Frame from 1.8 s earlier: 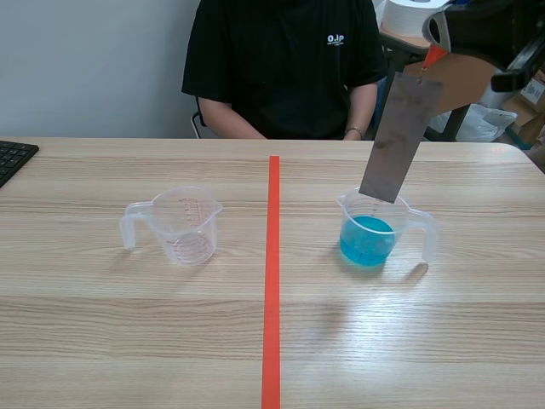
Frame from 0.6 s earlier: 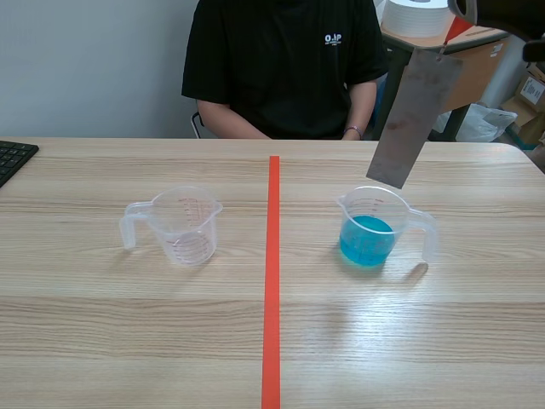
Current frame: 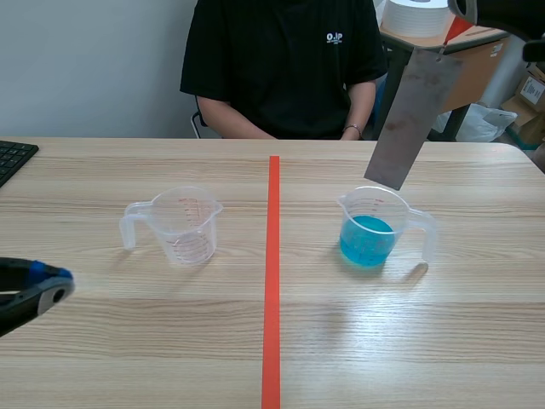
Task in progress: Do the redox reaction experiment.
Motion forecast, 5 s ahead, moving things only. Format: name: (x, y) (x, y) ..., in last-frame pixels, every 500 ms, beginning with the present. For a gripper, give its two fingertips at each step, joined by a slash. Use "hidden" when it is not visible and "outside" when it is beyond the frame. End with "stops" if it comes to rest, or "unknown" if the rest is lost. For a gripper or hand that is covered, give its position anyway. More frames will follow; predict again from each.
robot's left gripper: (65, 274)/(65, 274) (212, 223)/(212, 223) (266, 192)/(266, 192) (299, 173)/(299, 173) (332, 167)/(332, 167) (339, 163)/(339, 163) (343, 165)/(343, 165) (342, 165)/(342, 165) (248, 206)/(248, 206) (78, 276)/(78, 276) outside

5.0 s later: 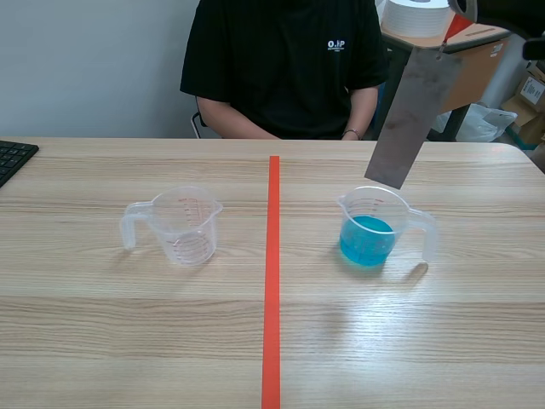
metal plate with red clip: (413, 112) (382, 92) (351, 73) (288, 83) (217, 100) (146, 118) (146, 120) (167, 153) (189, 179) (193, 187) (185, 202)
robot's right gripper: outside outside outside outside outside (111, 6)/(113, 5) (114, 13)/(116, 11) (145, 66)/(146, 64) (168, 106)/(170, 105) (179, 122)/(180, 121) (167, 137)/(184, 114)

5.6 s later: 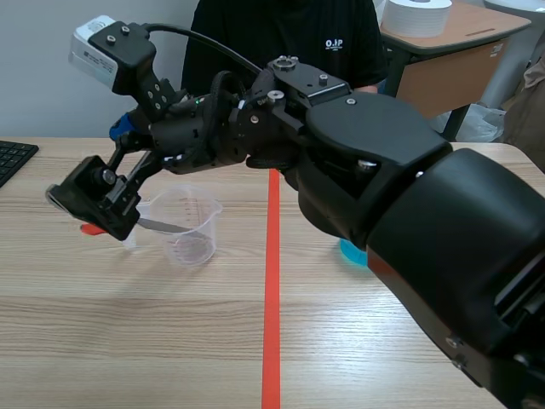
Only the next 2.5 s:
robot's left gripper: outside outside outside outside/(15, 362) outside/(37, 212) (25, 144)/(97, 211)
robot's right gripper: (54, 188)/(111, 134) (106, 122)/(167, 78) (228, 162)/(283, 112) (315, 215)/(375, 149) (324, 226)/(397, 151) (328, 224)/(403, 150)

